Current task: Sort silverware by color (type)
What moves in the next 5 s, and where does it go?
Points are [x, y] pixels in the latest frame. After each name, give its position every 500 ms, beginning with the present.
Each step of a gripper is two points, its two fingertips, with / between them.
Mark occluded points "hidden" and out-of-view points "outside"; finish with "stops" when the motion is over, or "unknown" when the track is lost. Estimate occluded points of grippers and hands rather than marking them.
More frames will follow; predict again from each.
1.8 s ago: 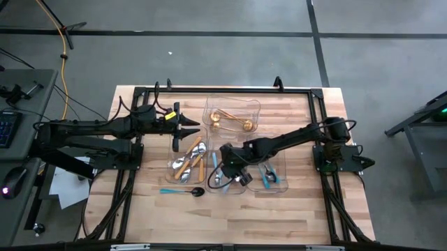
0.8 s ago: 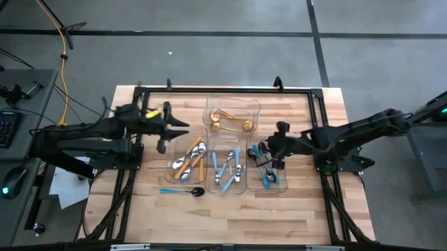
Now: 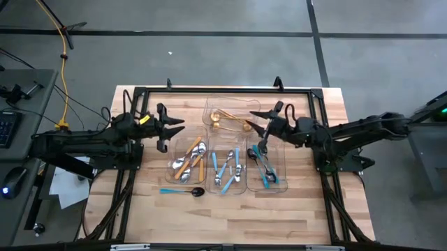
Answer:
robot's left gripper: [185, 122]/[185, 127] [185, 124]/[185, 129] [185, 124]/[185, 129] [185, 124]/[185, 129] [185, 124]/[185, 129] [185, 124]/[185, 129] [185, 124]/[185, 129] [185, 125]/[185, 130] [187, 159]/[185, 164] [173, 195]/[173, 196] [160, 189]/[160, 189]

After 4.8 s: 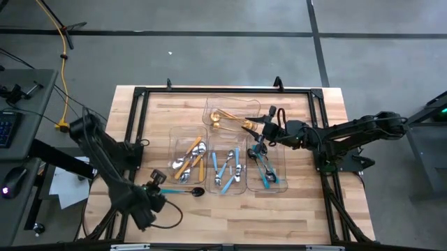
black spoon with teal handle: [184, 191] [184, 191] [184, 191] [184, 191] [184, 191] [184, 192] [186, 198] [186, 199] [186, 199] [187, 200] [190, 204]
robot's left gripper: [159, 190]/[159, 190] [160, 187]/[160, 187] [162, 189]/[162, 189] [166, 192]/[166, 192] [170, 190]/[170, 190] [172, 188]/[172, 188] [177, 199]/[177, 199] [182, 192]/[182, 192] [186, 194]/[186, 194] [190, 194]/[190, 194] [192, 199]/[192, 199]

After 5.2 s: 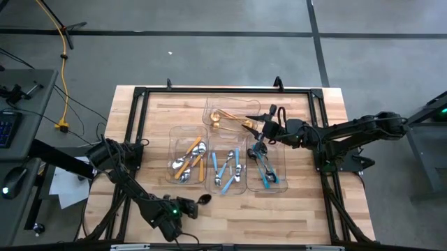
black spoon with teal handle: [191, 206] [191, 213] [191, 218] [191, 219] [191, 219] [191, 219] [191, 219] [191, 219] [191, 219] [193, 218] [187, 222]
robot's left gripper: [193, 202]/[193, 202] [193, 212]/[193, 212] [191, 203]/[191, 203] [191, 208]/[191, 208] [196, 215]/[196, 218] [194, 216]/[191, 225] [190, 212]/[188, 221] [190, 218]/[187, 226] [191, 216]/[189, 224] [191, 216]/[190, 219] [189, 219]/[189, 219]

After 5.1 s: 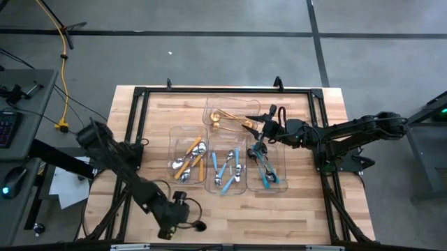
black spoon with teal handle: [185, 222] [190, 182] [194, 139] [190, 122] [194, 121] [198, 122] [199, 121] [201, 121] [214, 125] [217, 130] [217, 132]
robot's left gripper: [185, 221]/[185, 221] [189, 180]/[189, 180] [195, 135]/[195, 135] [191, 123]/[191, 123] [197, 123]/[197, 123] [201, 123]/[201, 123] [200, 123]/[200, 123] [200, 120]/[200, 120] [214, 126]/[214, 126] [218, 130]/[218, 130] [218, 132]/[218, 132]
robot's right gripper: [242, 124]/[245, 117] [242, 124]/[245, 117] [242, 124]/[245, 117] [243, 122]/[246, 116] [238, 120]/[242, 114] [237, 118]/[240, 113] [237, 118]/[240, 113] [235, 122]/[237, 116] [233, 129]/[234, 122] [229, 130]/[230, 123] [220, 134]/[220, 127]

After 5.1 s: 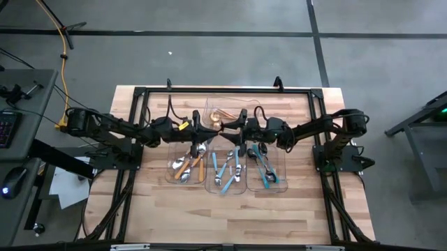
black spoon with teal handle: [217, 132] [217, 133] [219, 133] [220, 133] [221, 132] [221, 132] [222, 132] [237, 128] [250, 123] [249, 123] [246, 131]
robot's left gripper: [218, 133]/[218, 133] [218, 134]/[218, 134] [218, 133]/[218, 133] [223, 134]/[223, 134] [223, 134]/[223, 134] [223, 134]/[223, 134] [221, 133]/[221, 137] [195, 120]/[195, 128] [190, 119]/[190, 126] stops
robot's right gripper: [220, 133]/[220, 126] [220, 135]/[220, 128] [220, 135]/[220, 128] [218, 136]/[218, 129] [218, 134]/[218, 129] [218, 132]/[218, 131] [218, 132]/[218, 132] [234, 124]/[234, 124] [249, 120]/[249, 120] [249, 120]/[249, 120] [243, 127]/[243, 127]

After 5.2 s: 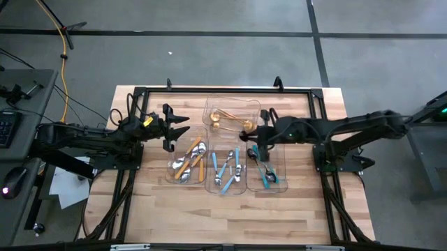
black spoon with teal handle: [244, 137] [254, 143] [258, 147] [257, 148] [252, 150] [251, 150] [251, 150] [251, 150] [251, 150] [253, 152] [254, 154]
robot's right gripper: [243, 136]/[243, 136] [256, 147]/[256, 147] [266, 158]/[266, 158] [264, 159]/[264, 159] [262, 165]/[262, 165] [262, 163]/[262, 163] [262, 163]/[262, 163] [262, 163]/[262, 163] [261, 164]/[263, 163] [260, 164]/[265, 162] [256, 163]/[261, 159]

